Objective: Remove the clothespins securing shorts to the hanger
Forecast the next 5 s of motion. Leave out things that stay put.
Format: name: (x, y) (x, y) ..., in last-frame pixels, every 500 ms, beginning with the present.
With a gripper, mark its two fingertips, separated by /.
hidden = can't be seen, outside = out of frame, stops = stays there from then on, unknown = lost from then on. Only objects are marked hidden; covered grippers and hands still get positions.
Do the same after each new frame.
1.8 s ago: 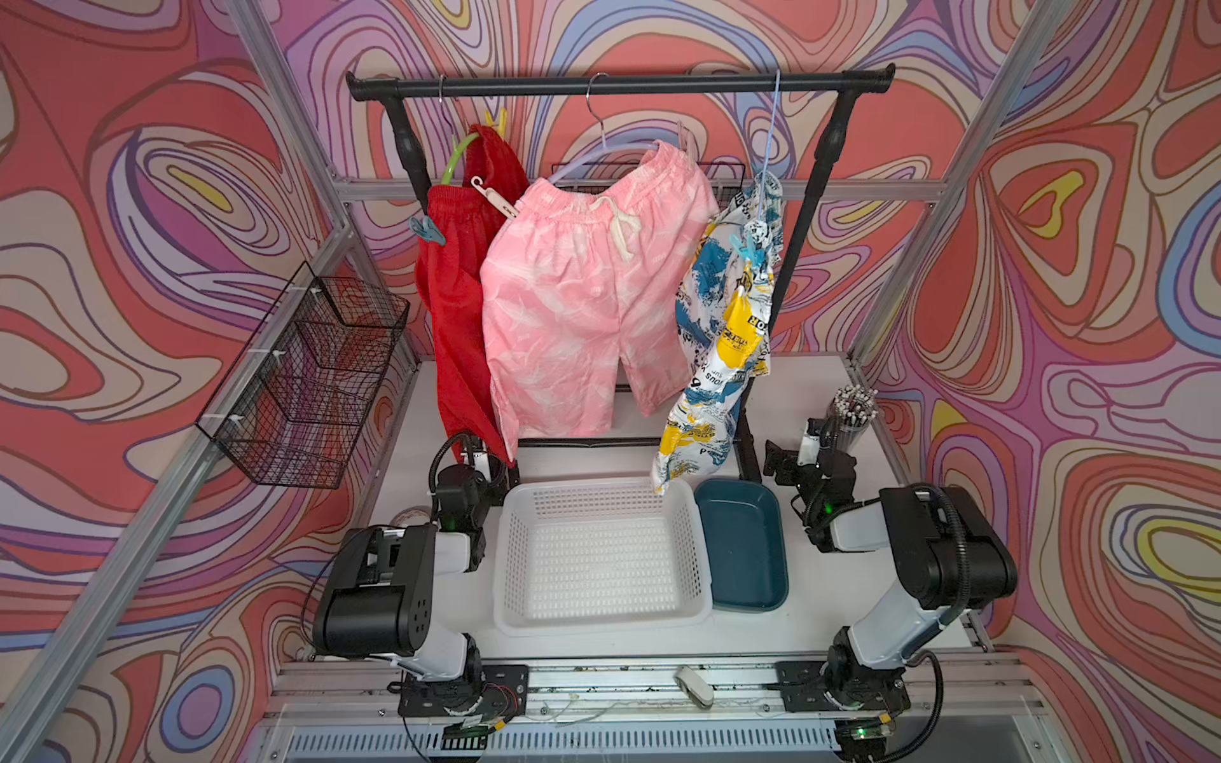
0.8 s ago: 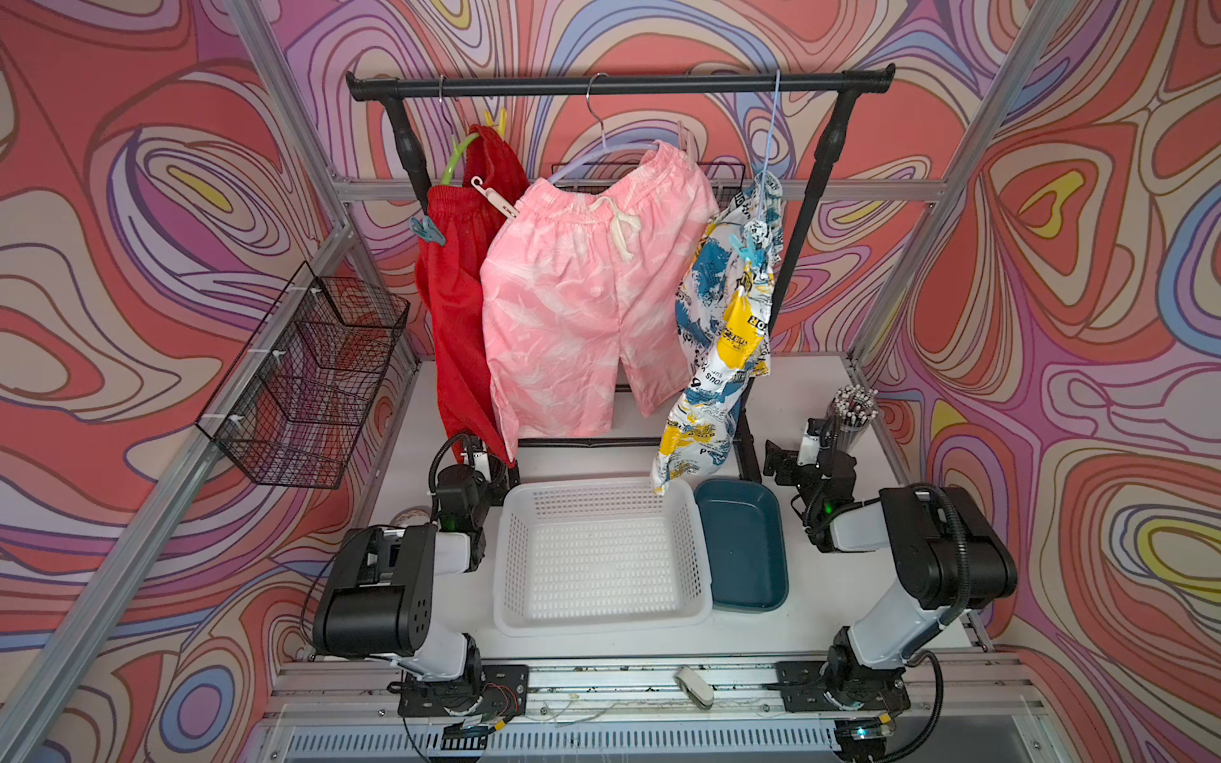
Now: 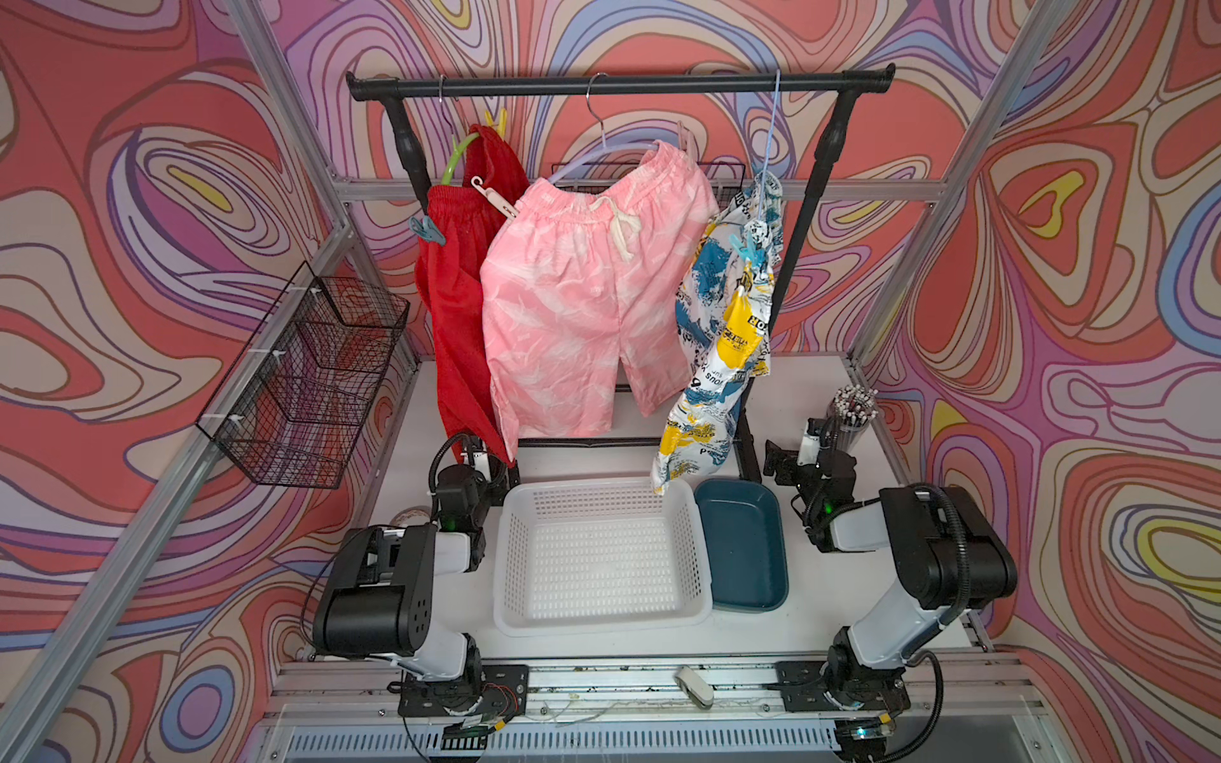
robot's left gripper: (471, 463)/(516, 463) (471, 463)/(516, 463) (453, 433)/(502, 429) (450, 427)/(498, 418) (470, 495)/(511, 478) (495, 547)/(516, 536) (489, 546)/(515, 532) (483, 528)/(512, 516) (481, 497)/(511, 487) (484, 486)/(514, 477) (486, 481)/(517, 473)
robot's right gripper: (767, 443)/(808, 445) (766, 438)/(807, 440) (774, 396)/(815, 402) (782, 395)/(823, 403) (784, 414)/(821, 426) (770, 452)/(803, 467) (772, 479)/(798, 493) (773, 528)/(792, 537) (787, 529)/(790, 530) (783, 520)/(784, 520) (771, 500)/(773, 500)

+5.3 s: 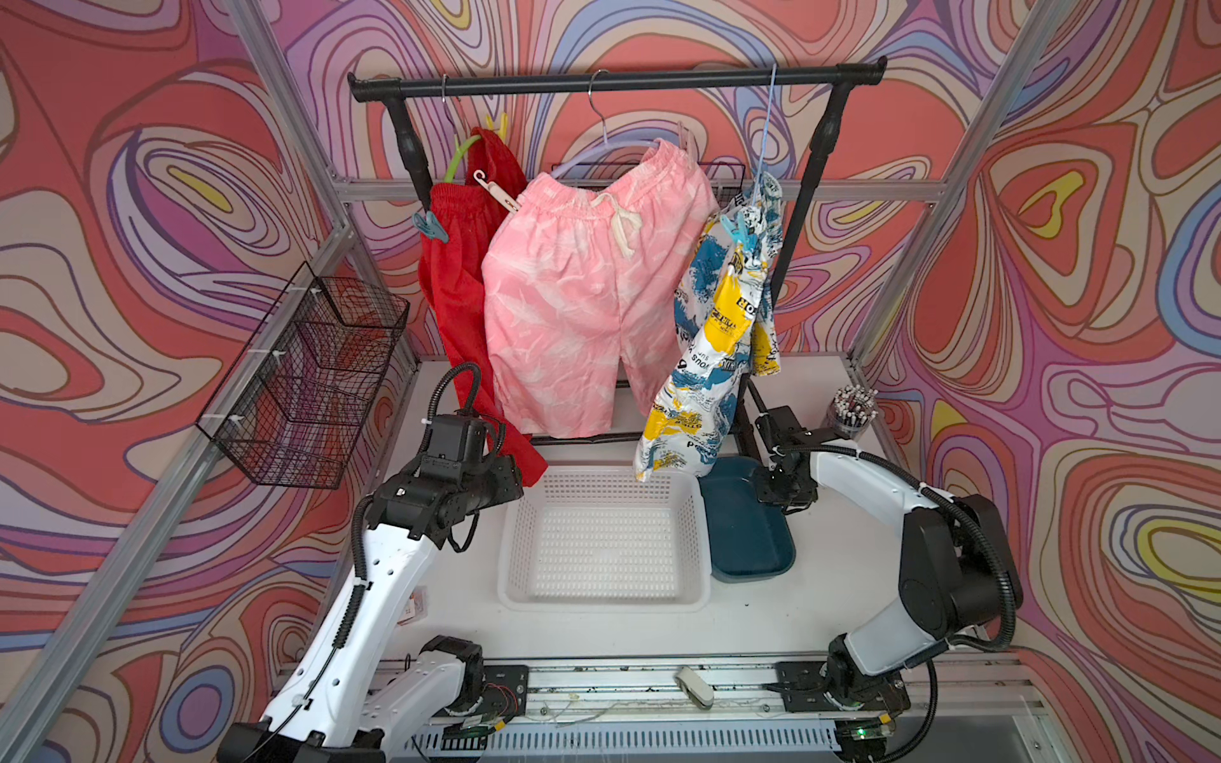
green hanger: (462, 153) (462, 153) (462, 153) (462, 153) (462, 153) (462, 153) (462, 152) (462, 151) (469, 152) (486, 146) (479, 139)
blue clothespin: (429, 225) (429, 225) (429, 225) (429, 225) (429, 225) (432, 227) (437, 228) (443, 223) (444, 223) (460, 222) (456, 217)
robot's left gripper: (489, 482)/(519, 473) (491, 470)/(521, 463) (484, 465)/(516, 462) (462, 432)/(497, 430) (406, 379)/(448, 379) (433, 320)/(476, 327) (445, 292)/(478, 301) (439, 276)/(474, 284) (454, 278)/(469, 281) (462, 271)/(469, 272) (466, 269)/(472, 270)
robot's right gripper: (770, 500)/(781, 500) (777, 497)/(802, 500) (792, 444)/(818, 450) (781, 428)/(806, 432) (778, 407)/(802, 406) (772, 405)/(797, 402) stops

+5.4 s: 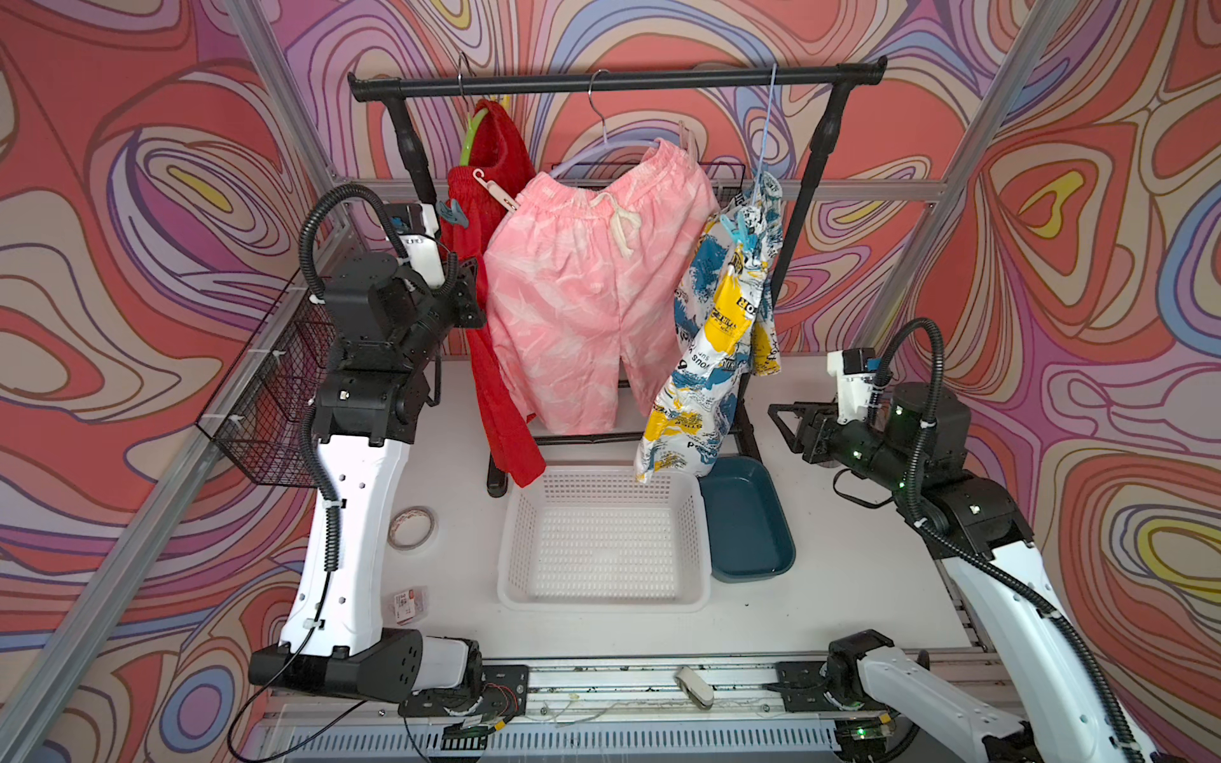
red shorts: (496, 292) (483, 324) (479, 412) (475, 411) (470, 410) (530, 392) (605, 351) (630, 348) (639, 356) (639, 364) (639, 372)
green hanger: (473, 134) (475, 155) (486, 238) (489, 231) (492, 223) (564, 206) (644, 195) (674, 194) (689, 197) (692, 212) (694, 227)
blue clothespin: (452, 214) (424, 231) (452, 258) (430, 279) (407, 301) (454, 285) (515, 251) (538, 243) (549, 245) (547, 258) (545, 272)
yellow clothespin: (490, 101) (519, 134) hidden hidden (551, 200) (640, 187) (754, 197) (799, 204) (823, 211) (827, 227) (831, 243)
pink shorts: (589, 292) (593, 303) (588, 313) (594, 309) (600, 306) (662, 339) (764, 326) (792, 319) (796, 316) (788, 311) (781, 305)
blue and yellow patterned shorts: (717, 328) (714, 328) (708, 330) (708, 330) (708, 330) (723, 319) (744, 315) (751, 315) stops
robot's left gripper: (467, 260)/(473, 260) (438, 282)/(446, 283) (454, 300)/(461, 300) (428, 313)/(435, 313) (409, 354)/(417, 356) (461, 342)/(467, 346) (527, 292)/(530, 294) (538, 311)/(540, 314) (557, 286)/(557, 289) (543, 329)/(544, 335) (544, 359)/(545, 365)
robot's right gripper: (769, 408)/(791, 407) (765, 411)/(785, 410) (762, 414)/(782, 414) (754, 417)/(773, 417) (742, 416)/(756, 416) (739, 423)/(752, 423) (753, 431)/(767, 432) (798, 430)/(812, 432) (812, 424)/(823, 426) (755, 419)/(759, 420) (763, 406)/(765, 406)

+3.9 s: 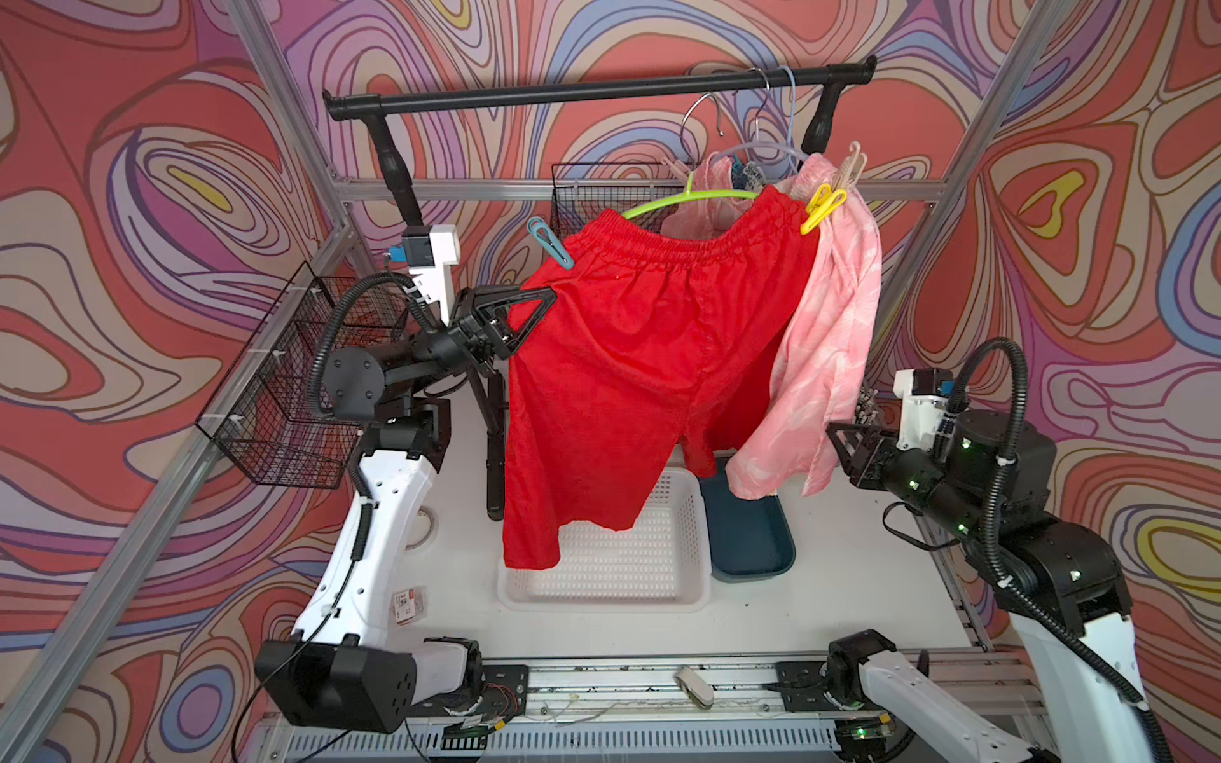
red shorts: (639, 355) (639, 362) (639, 370) (639, 378) (625, 404) (628, 422) (633, 411) (629, 403) (621, 406) (618, 419) (617, 433)
green hanger: (689, 195) (691, 209) (694, 224) (696, 238) (688, 264) (694, 282) (697, 271) (681, 264) (665, 271) (667, 295) (665, 310)
blue clothespin: (549, 242) (548, 256) (546, 269) (544, 282) (533, 314) (527, 336) (527, 323) (529, 316) (529, 324) (526, 353) (528, 367)
yellow clothespin: (822, 208) (826, 224) (830, 240) (834, 256) (824, 271) (834, 284) (836, 276) (814, 268) (791, 270) (794, 286) (791, 299)
pink shorts: (797, 317) (790, 312) (782, 306) (775, 301) (765, 304) stops
robot's left gripper: (552, 290)/(553, 293) (550, 310)/(550, 315) (544, 363)/(545, 370) (543, 323)/(543, 328) (537, 354)/(537, 359) (527, 372)/(528, 379) (527, 361)/(528, 368) (528, 345)/(529, 351) (534, 360)/(535, 365) (525, 387)/(526, 393) (531, 407)/(533, 414)
robot's right gripper: (828, 426)/(841, 429) (758, 422)/(764, 424) (764, 406)/(766, 407) (730, 400)/(731, 400) (671, 406)/(673, 406) (714, 412)/(716, 412) (768, 407)/(770, 407) (728, 405)/(728, 405) (691, 424)/(691, 424) (632, 461)/(632, 461) (648, 498)/(648, 498)

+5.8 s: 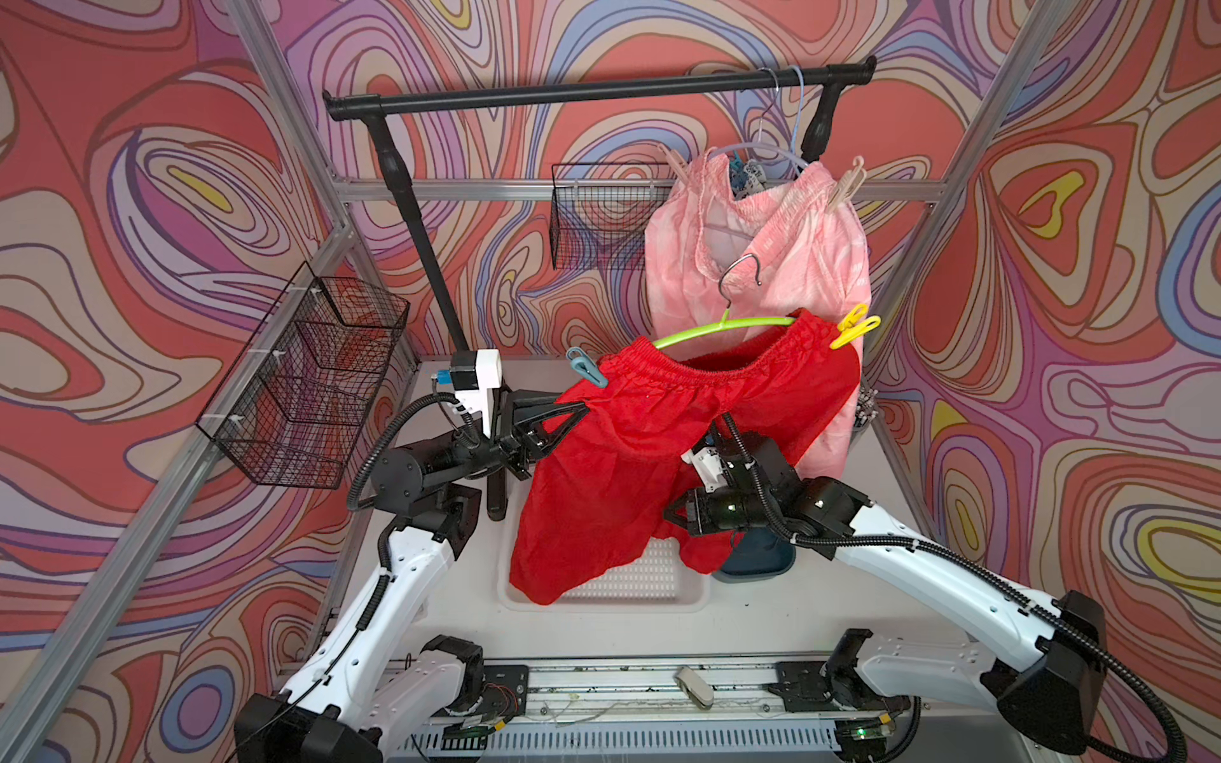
red shorts: (670, 446) (660, 460) (628, 458) (617, 474) (610, 488) (608, 490) (606, 483) (600, 474) (589, 462) (589, 481) (617, 469)
green hanger: (723, 324) (679, 330) (647, 336) (648, 360) (649, 376) (648, 377) (651, 370) (656, 356) (654, 336) (662, 374) (684, 361)
blue clothespin: (588, 368) (570, 380) (527, 401) (535, 409) (540, 415) (538, 416) (535, 414) (531, 405) (528, 381) (542, 402) (549, 370)
yellow clothespin: (855, 326) (786, 322) (757, 317) (744, 351) (732, 377) (726, 380) (734, 371) (746, 358) (748, 343) (746, 387) (793, 396)
robot's left gripper: (585, 399)/(586, 404) (571, 409)/(572, 413) (530, 430)/(532, 435) (532, 439)/(535, 444) (530, 448)/(532, 454) (527, 451)/(530, 456) (525, 447)/(528, 453) (521, 441)/(524, 447) (524, 415)/(526, 421) (531, 432)/(533, 438) (538, 399)/(539, 405)
robot's right gripper: (664, 514)/(665, 514) (667, 512)/(668, 512) (664, 503)/(664, 503) (704, 475)/(704, 475) (737, 449)/(737, 449) (700, 447)/(700, 447) (692, 443)/(693, 443) (681, 439)/(683, 439) (629, 460)/(630, 459) (631, 491)/(633, 491) (670, 494)/(674, 495)

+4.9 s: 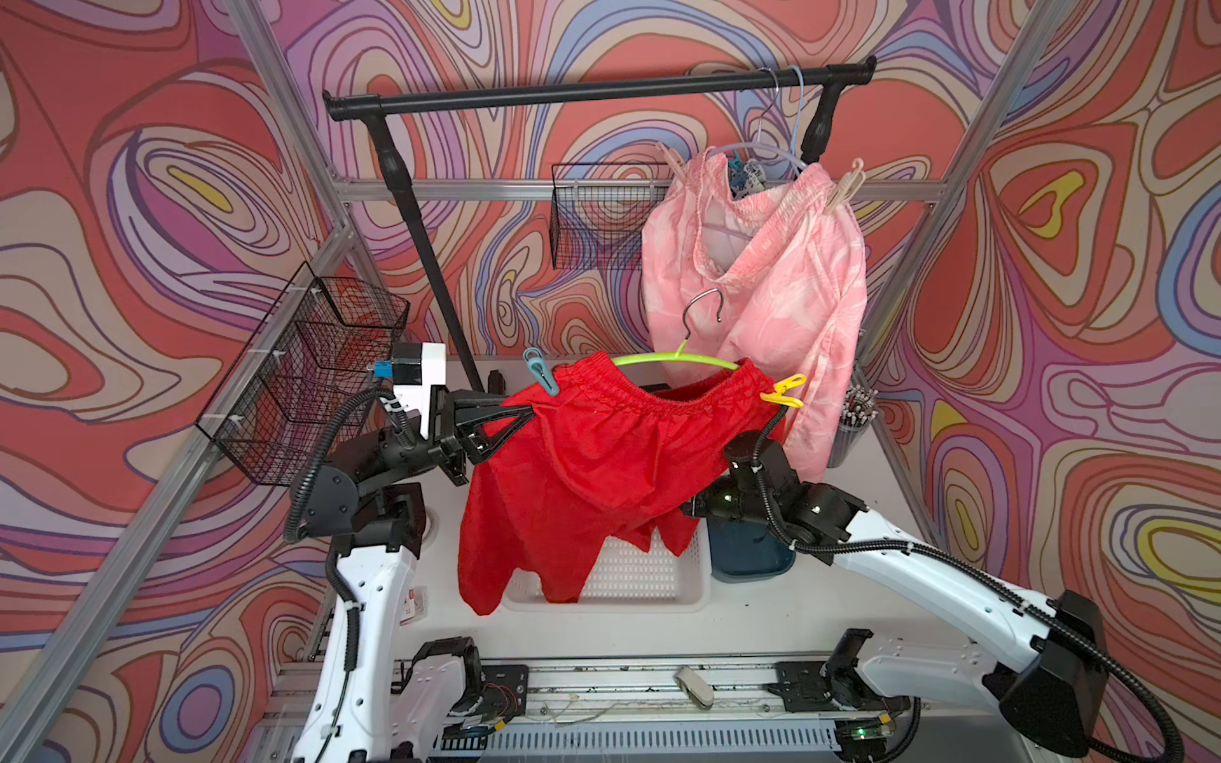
red shorts: (610, 469) (635, 469) (654, 464) (671, 457) (684, 453) (664, 466) (624, 488) (612, 496) (615, 499) (606, 494) (604, 479)
green hanger: (675, 359) (707, 366) (726, 363) (739, 356) (744, 354) (718, 371) (671, 390) (649, 396) (650, 406) (639, 396) (629, 368)
blue clothespin: (540, 370) (573, 372) (597, 362) (618, 349) (627, 348) (604, 380) (562, 414) (542, 417) (537, 419) (524, 411) (514, 400)
yellow clothespin: (784, 391) (819, 409) (839, 416) (854, 418) (860, 418) (822, 411) (761, 410) (747, 423) (758, 443) (751, 432) (741, 385)
robot's left gripper: (532, 402)/(533, 408) (571, 412)/(571, 418) (590, 380)/(590, 384) (613, 372)/(614, 376) (628, 367)/(629, 371) (594, 404)/(597, 409) (551, 443)/(554, 447) (530, 440)/(533, 444) (526, 440)/(529, 444) (519, 439)/(521, 443) (512, 428)/(514, 432)
robot's right gripper: (660, 489)/(663, 489) (695, 496)/(699, 497) (697, 487)/(700, 488) (700, 475)/(704, 476) (698, 460)/(702, 460) (680, 470)/(683, 470) (651, 507)/(657, 508) (647, 524)/(662, 523) (662, 540)/(682, 539) (657, 531)/(683, 525) (661, 492)/(687, 484)

